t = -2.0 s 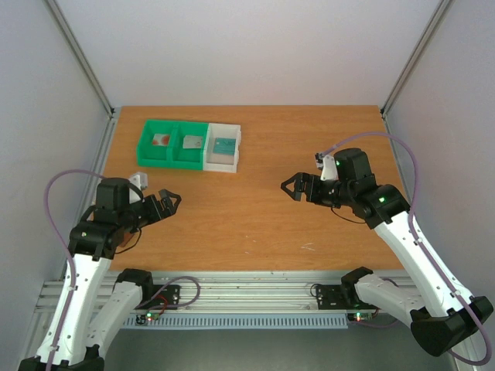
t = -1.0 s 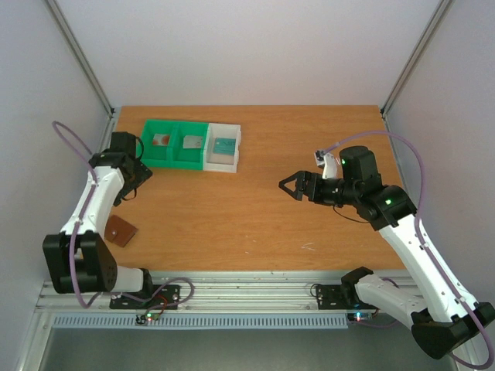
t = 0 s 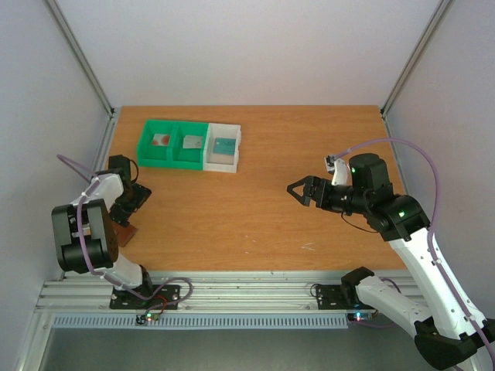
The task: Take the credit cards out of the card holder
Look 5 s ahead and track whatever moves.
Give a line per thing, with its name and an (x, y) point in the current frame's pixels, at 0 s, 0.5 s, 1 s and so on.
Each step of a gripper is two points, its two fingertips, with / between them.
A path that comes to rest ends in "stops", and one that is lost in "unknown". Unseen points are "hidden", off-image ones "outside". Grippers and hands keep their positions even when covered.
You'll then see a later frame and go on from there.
brown leather card holder: (120, 231) (120, 231) (120, 231) (122, 229) (129, 223) (144, 216) (144, 211) (144, 209) (144, 209) (150, 210) (170, 210)
robot's left gripper: (128, 222)/(145, 201) (151, 217)/(171, 198) (116, 214)/(135, 191) (108, 238)/(123, 215) (117, 236)/(134, 214) (138, 223)/(159, 206) (161, 219)/(184, 207) (172, 212)/(195, 203) (126, 213)/(147, 194) (138, 211)/(157, 195) (180, 215)/(202, 203)

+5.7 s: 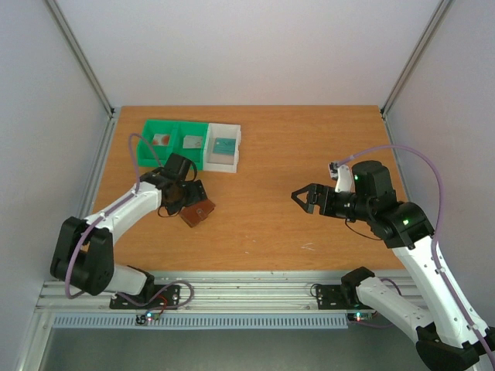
brown leather card holder: (197, 211) (201, 212) (214, 216) (227, 220) (229, 220) (234, 220) stops
robot's left gripper: (183, 205)/(206, 196) (182, 205)/(201, 198) (215, 221)/(228, 216) (210, 216)/(222, 210) (216, 223)/(226, 218) (222, 226)/(229, 220) (218, 226)/(225, 219) stops
robot's right gripper: (291, 200)/(314, 191) (292, 200)/(314, 190) (289, 198)/(307, 192) (276, 206)/(289, 202) (245, 225)/(256, 220) (234, 219)/(242, 215) (234, 216)/(241, 211) (236, 217)/(238, 215) (237, 216)/(237, 216) (235, 219)/(240, 215) (238, 215)/(238, 215)

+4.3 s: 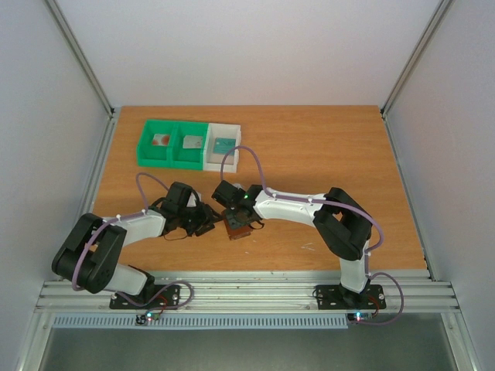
brown leather card holder: (236, 223) (236, 223) (236, 223) (236, 225) (241, 229) (248, 227) (251, 226) (254, 226) (255, 225) (259, 226) (259, 227)
robot's left gripper: (215, 225)/(223, 219) (215, 225)/(223, 219) (215, 226)/(223, 219) (208, 221)/(222, 213) (209, 223)/(224, 216) (216, 230)/(228, 225) (220, 227)/(232, 223) (232, 225)/(240, 221) (240, 219)/(240, 219) stops
robot's right gripper: (235, 218)/(239, 215) (237, 217)/(239, 215) (241, 216)/(241, 216) (237, 210)/(237, 210) (245, 207)/(245, 207) (275, 214)/(275, 214) (281, 217)/(281, 217) (282, 219)/(282, 219) (276, 218)/(282, 216) (267, 207)/(279, 202) (250, 217)/(266, 212)

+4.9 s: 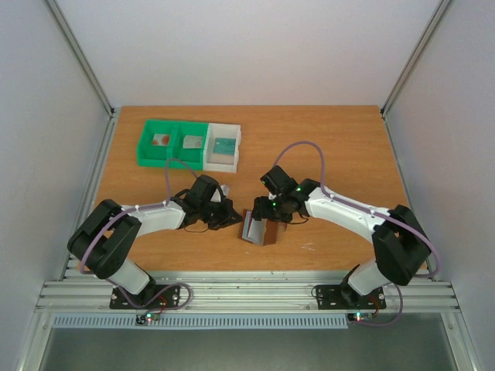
brown leather card holder: (259, 227) (259, 227) (258, 230) (252, 233) stops
red and white credit card: (250, 225) (250, 225) (252, 229) (245, 231) stops
robot's left gripper: (243, 219)/(243, 219) (242, 218)/(242, 218) (238, 221)/(238, 221) (232, 227)/(232, 227) (232, 224)/(232, 224) (229, 226)/(229, 226) (221, 232)/(224, 231) (224, 225)/(230, 223) (234, 232)/(234, 232) stops
robot's right gripper: (251, 217)/(268, 211) (250, 216)/(265, 211) (269, 223)/(279, 219) (277, 225)/(285, 221) (245, 216)/(250, 214) (242, 224)/(246, 222) (250, 232)/(253, 231) stops

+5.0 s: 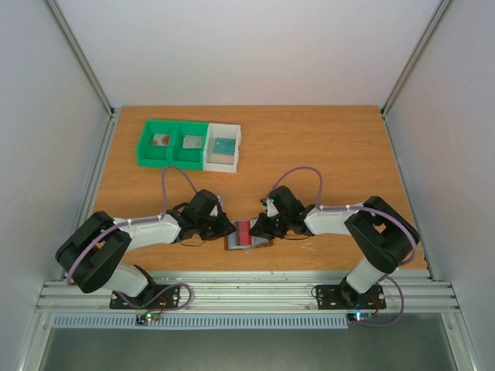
red and white credit card: (243, 233) (245, 233) (246, 232) (251, 231) (257, 228) (258, 216) (265, 207) (273, 210) (262, 210) (263, 205) (265, 199)
robot's left gripper: (232, 230)/(235, 229) (232, 230)/(235, 229) (231, 230)/(234, 229) (230, 230)/(233, 229) (228, 229)/(233, 228) (221, 219)/(234, 217) (221, 217)/(235, 215) (219, 216)/(232, 214) (230, 202)/(240, 207) (244, 205)/(251, 215) (247, 207)/(253, 217)
robot's right gripper: (250, 230)/(250, 230) (249, 230)/(251, 229) (252, 229)/(252, 229) (256, 228)/(256, 228) (261, 225)/(261, 225) (262, 214)/(262, 214) (270, 198)/(270, 198) (278, 203)/(278, 203) (267, 204)/(267, 204) (263, 201)/(263, 201) (262, 201)/(262, 201)

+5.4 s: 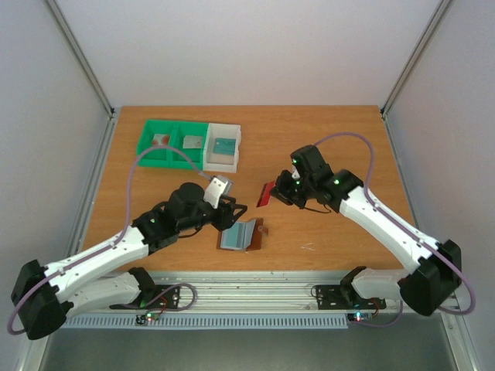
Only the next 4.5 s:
red and white credit card: (266, 194) (253, 191) (233, 191) (226, 191) (226, 191) (225, 193) (224, 195) (224, 195) (225, 194) (224, 187)
robot's left gripper: (236, 200)/(247, 208) (215, 189)/(228, 187) (224, 200)/(232, 194) (217, 199)/(220, 196) (219, 198)/(222, 195) (219, 197)/(223, 193) (222, 196)/(223, 194) (218, 195)/(219, 194) (219, 195)/(219, 195) (218, 186)/(218, 186)
robot's right gripper: (269, 190)/(269, 190) (257, 191)/(257, 191) (233, 197)/(233, 197) (228, 197)/(228, 197) (227, 198)/(227, 198) (227, 200)/(227, 200) (226, 203)/(226, 203) (227, 202)/(227, 202) (228, 202)/(229, 199) (241, 208)/(251, 192)

